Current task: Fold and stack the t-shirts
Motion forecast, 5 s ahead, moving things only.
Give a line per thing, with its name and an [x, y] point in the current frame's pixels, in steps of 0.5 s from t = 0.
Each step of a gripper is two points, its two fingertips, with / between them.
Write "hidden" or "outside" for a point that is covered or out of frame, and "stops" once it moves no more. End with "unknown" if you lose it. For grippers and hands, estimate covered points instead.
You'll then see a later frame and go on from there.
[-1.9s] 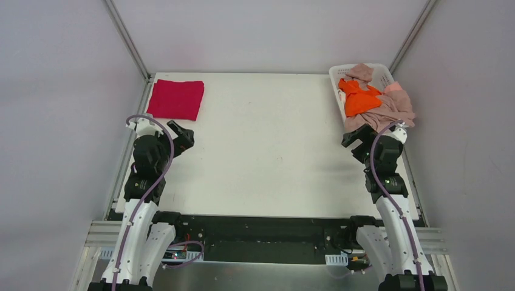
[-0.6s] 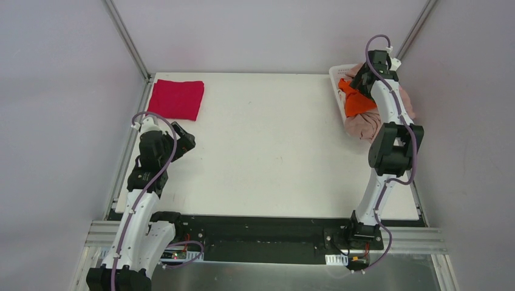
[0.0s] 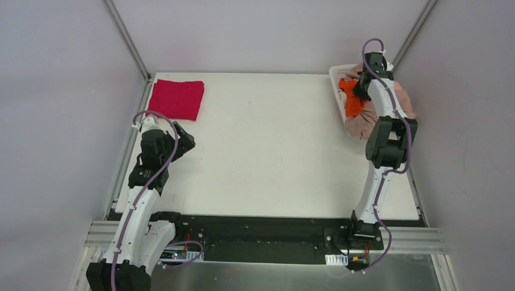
dusty pink printed t-shirt: [381, 109] [373, 108] [347, 95] [345, 96] [359, 98] [361, 101] [358, 105] stops
orange t-shirt: [356, 96] [360, 82] [361, 67] [358, 68] [368, 76] [365, 86] [358, 92] stops
robot's right gripper: [360, 97]/[360, 98] [364, 64]/[364, 64] [385, 19]/[386, 19] [399, 20]/[399, 21] [438, 22]/[438, 22] [403, 47]/[404, 48] [377, 85]/[377, 85] [373, 72]/[390, 87] [372, 81]/[391, 97] [361, 91]/[381, 104] [360, 94]/[377, 104]

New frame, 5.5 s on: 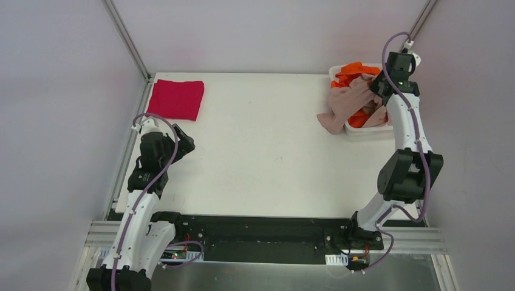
dusty pink printed t-shirt: [355, 104] [391, 54] [345, 58] [270, 128] [263, 155] [262, 158] [262, 157] [262, 152] [258, 138] [256, 119] [256, 120]
robot's left gripper: [171, 150]/[191, 138] [170, 149]/[190, 137] [170, 150]/[191, 138] [177, 152]/[195, 138] [190, 157]/[205, 142] [224, 174]/[244, 169] [234, 174]/[252, 169] [245, 167]/[245, 167] [211, 131]/[212, 131] [171, 95]/[171, 95] [166, 74]/[167, 74]
robot's right gripper: [377, 88]/[377, 88] [425, 12]/[426, 13] [381, 3]/[382, 4] [280, 91]/[280, 91] [259, 131]/[260, 131] [269, 123]/[292, 130] [285, 159]/[306, 161] [287, 158]/[288, 158] [316, 125]/[316, 125] [363, 82]/[363, 82] [371, 74]/[371, 74]

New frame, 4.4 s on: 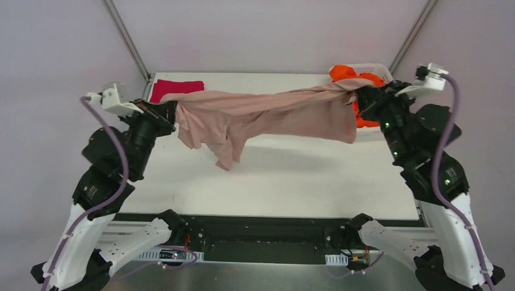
dusty pink printed t-shirt: [256, 119] [256, 120] [259, 100] [258, 113] [261, 133] [262, 139] [261, 136] stops
robot's left gripper: [174, 99]/[175, 99] [163, 75]/[164, 75] [186, 49]/[187, 49] [187, 58]/[188, 58] [203, 155]/[205, 154] [208, 161]/[211, 160] [207, 143]/[227, 139] [191, 160]/[213, 151] [194, 182]/[210, 172] [205, 169]/[218, 163] [216, 170]/[217, 170]
robot's right gripper: [358, 84]/[358, 84] [373, 76]/[373, 76] [347, 53]/[347, 53] [342, 58]/[343, 58] [334, 142]/[334, 142] [335, 156]/[335, 156] [326, 137]/[348, 143] [334, 143]/[356, 156] [333, 147]/[353, 160] stops

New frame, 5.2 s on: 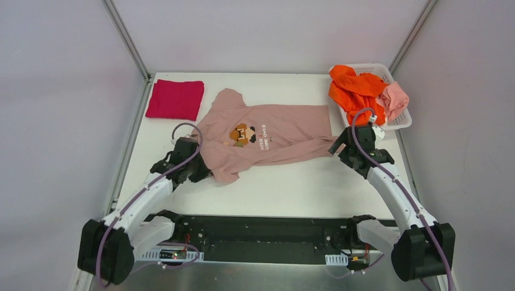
dusty pink printed t-shirt: [258, 136] [255, 140] [253, 143] [253, 143] [253, 143] [252, 135] [250, 122] [246, 122] [261, 145] [261, 99] [250, 74]
robot's left gripper: [211, 173]/[211, 173] [190, 182]/[191, 182] [189, 184]/[189, 184] [189, 184]/[190, 184] [190, 184]/[190, 183] [188, 174]/[189, 174] [167, 127]/[168, 127] [103, 71]/[104, 71] [105, 33]/[106, 33] [163, 11]/[164, 11] [159, 54]/[160, 54]
robot's right gripper: [334, 150]/[354, 164] [328, 150]/[346, 165] [314, 138]/[330, 150] [330, 155]/[344, 166] [329, 157]/[331, 159] [336, 144]/[336, 144] [360, 101]/[360, 101] [438, 72]/[438, 72] [435, 49]/[435, 49] [380, 29]/[380, 29] [371, 56]/[371, 56]

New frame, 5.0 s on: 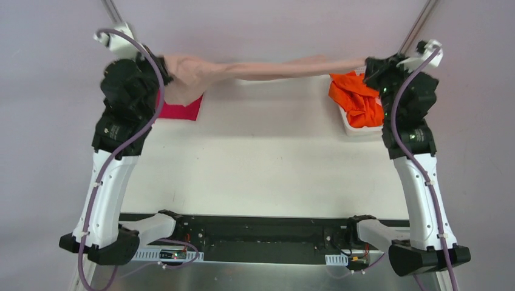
dusty pink printed t-shirt: [249, 74] [256, 103] [262, 132] [262, 138] [261, 148] stops
robot's left gripper: [160, 57]/[161, 57] [199, 168]/[200, 168] [205, 181]/[206, 180] [196, 190]/[197, 189] [200, 202]/[200, 201] [190, 205]/[201, 188] [180, 191]/[195, 171] [200, 189]/[217, 174] [201, 186]/[217, 172] [196, 190]/[213, 174] [194, 189]/[212, 174]
robot's right gripper: [370, 58]/[370, 58] [337, 149]/[337, 149] [337, 170]/[337, 170] [346, 178]/[346, 179] [349, 193]/[349, 193] [347, 185]/[357, 199] [301, 170]/[319, 180] [227, 208]/[238, 206] [225, 202]/[225, 202] [242, 210]/[243, 210] [241, 194]/[263, 194]

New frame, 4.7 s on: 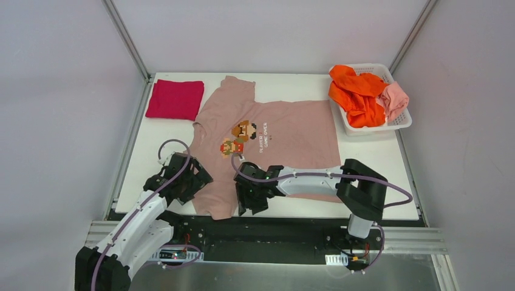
robot's left gripper: [193, 195]/[211, 179] [197, 186]/[216, 172] [204, 172]/[223, 160] [213, 123]/[233, 114] [211, 112]/[228, 103] [213, 108]/[230, 99] [210, 120]/[230, 110] [204, 205]/[226, 198] [207, 206]/[215, 202] [208, 201]/[208, 201] [209, 198]/[210, 197]
robot's right gripper: [240, 214]/[252, 212] [263, 167]/[285, 172] [302, 157]/[323, 166] [310, 146]/[329, 157] [317, 143]/[336, 153] [320, 140]/[338, 152] [330, 128]/[347, 144] [329, 154]/[345, 171] [332, 163]/[347, 182] [336, 179]/[347, 199] [337, 189]/[340, 195]

